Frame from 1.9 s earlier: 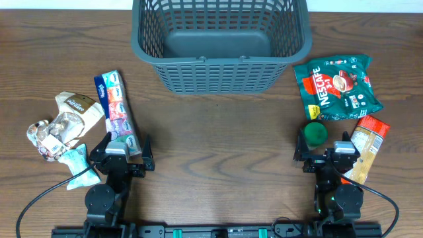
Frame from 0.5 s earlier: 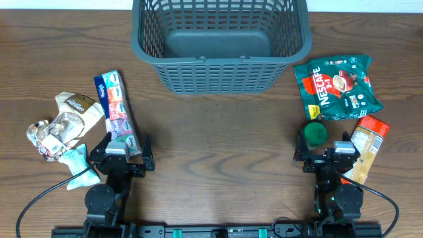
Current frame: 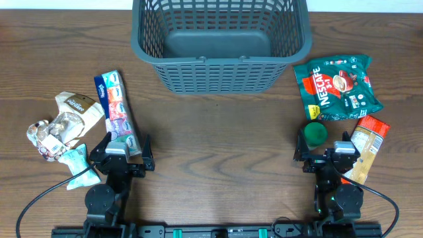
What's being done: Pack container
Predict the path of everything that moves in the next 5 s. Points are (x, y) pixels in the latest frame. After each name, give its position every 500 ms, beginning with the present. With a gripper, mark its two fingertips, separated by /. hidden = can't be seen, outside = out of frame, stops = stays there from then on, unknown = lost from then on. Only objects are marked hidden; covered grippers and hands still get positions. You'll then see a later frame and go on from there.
green Nescafe coffee bag: (338, 87) (338, 87) (338, 87) (338, 87) (338, 87) (338, 87) (338, 87) (335, 86) (337, 81) (356, 54) (316, 17)
left gripper: (108, 133)/(148, 135) (109, 133)/(148, 135) (96, 135)/(141, 135) (93, 126)/(140, 126) (90, 122)/(138, 122) (89, 122)/(135, 122) (89, 122)/(135, 122) (89, 122)/(135, 122) (89, 122)/(135, 122) (89, 122)/(135, 122) (89, 126)/(135, 127)
right gripper: (300, 132)/(346, 132) (297, 132)/(343, 132) (324, 120)/(368, 123) (351, 79)/(374, 86) (352, 75)/(367, 81) (350, 75)/(362, 83) (340, 87)/(352, 93) (344, 88)/(350, 91) (347, 81)/(353, 84) (363, 54)/(369, 58) (335, 19)/(341, 24)

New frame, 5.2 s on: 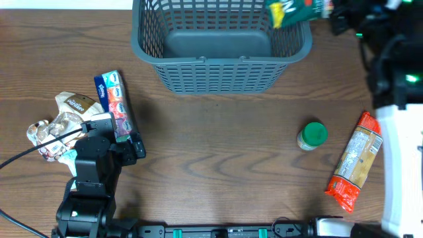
green Nescafe coffee bag: (301, 3) (231, 28) (238, 41) (241, 43) stops
Kleenex tissue multipack: (118, 114) (118, 114) (118, 114) (118, 114) (118, 114) (118, 114) (118, 114) (118, 114) (117, 104) (109, 83) (96, 24)
left gripper: (89, 127)/(135, 128) (89, 127)/(135, 128) (89, 127)/(135, 128) (86, 131)/(133, 132) (65, 111)/(111, 107) (70, 111)/(116, 106) (84, 117)/(128, 112) (98, 123)/(140, 119) (104, 113)/(129, 108) (95, 93)/(121, 88) (99, 31)/(123, 30)
right gripper: (324, 5)/(329, 11) (251, 21)/(256, 26) (245, 45)/(250, 52) (281, 14)/(292, 24) (351, 45)/(372, 60) (361, 60)/(390, 78) (354, 68)/(390, 89) (347, 76)/(390, 99) stops

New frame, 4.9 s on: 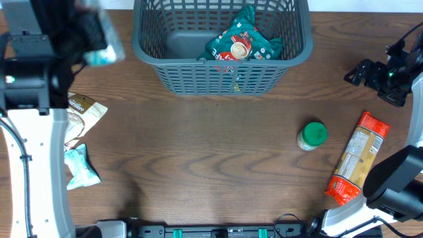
Kleenex tissue multipack: (96, 24) hidden (230, 23) (225, 44) (221, 53) stops
beige and brown snack pouch: (65, 125) (65, 125) (65, 125) (65, 125) (65, 125) (65, 125) (65, 125) (65, 125) (65, 124) (63, 121) (61, 117)
left gripper: (80, 36)/(106, 32) (175, 8)/(192, 21) (218, 13)/(228, 32) (213, 26)/(224, 45) (166, 16)/(185, 43) (56, 39)/(79, 61) (54, 64)/(77, 83) (52, 89)/(74, 105) (51, 109)/(71, 123) (52, 110)/(67, 122) (54, 111)/(63, 122)
right gripper: (345, 78)/(390, 101) (344, 80)/(389, 102) (343, 81)/(389, 104) (343, 82)/(389, 104) (343, 82)/(389, 104) (343, 82)/(389, 105) (342, 83)/(388, 105) (342, 83)/(388, 105) (341, 84)/(387, 106) (340, 86)/(387, 107) (339, 87)/(387, 108)

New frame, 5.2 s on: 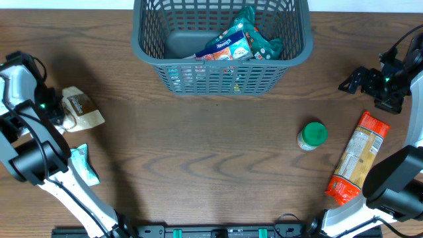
beige and brown snack pouch: (61, 116) (64, 65) (118, 23) (180, 23) (193, 34) (189, 36) (186, 39) stops
left gripper: (55, 111)/(61, 122) (56, 59)/(63, 70) (114, 17)/(123, 27) (179, 16)/(187, 26) (197, 22)/(202, 40) (144, 48)/(159, 60) (56, 96)/(89, 87) (63, 126)/(97, 117) (73, 153)/(109, 142) (72, 163)/(108, 150) (70, 167)/(105, 154)

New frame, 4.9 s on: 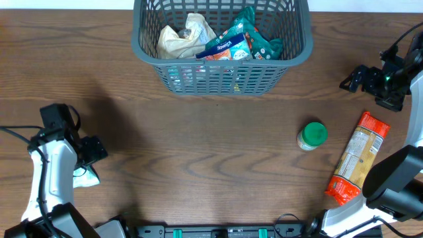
left gripper: (70, 167)/(104, 154) (70, 167)/(106, 154) (75, 161)/(106, 149) (75, 161)/(110, 149) (75, 160)/(110, 148) (75, 160)/(110, 147) (75, 160)/(109, 148) (75, 161)/(108, 149) (70, 158)/(85, 128) (76, 175)/(76, 138) (81, 192)/(77, 156)

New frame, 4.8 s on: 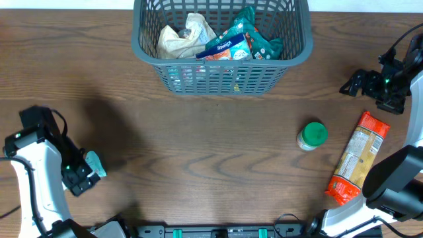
small light teal packet: (81, 170) (81, 170) (81, 170) (81, 167) (81, 157) (83, 136) (109, 68) (137, 29) (169, 34) (201, 40) (203, 44)
left gripper: (82, 190)/(79, 153) (79, 196)/(73, 160) (75, 191)/(72, 156) (77, 178)/(74, 151) (77, 166)/(75, 151) (77, 144)/(78, 129) (106, 75)/(107, 61) (135, 37)/(138, 21) (167, 42)/(173, 26) (198, 48)/(208, 30) (147, 36)/(155, 11)

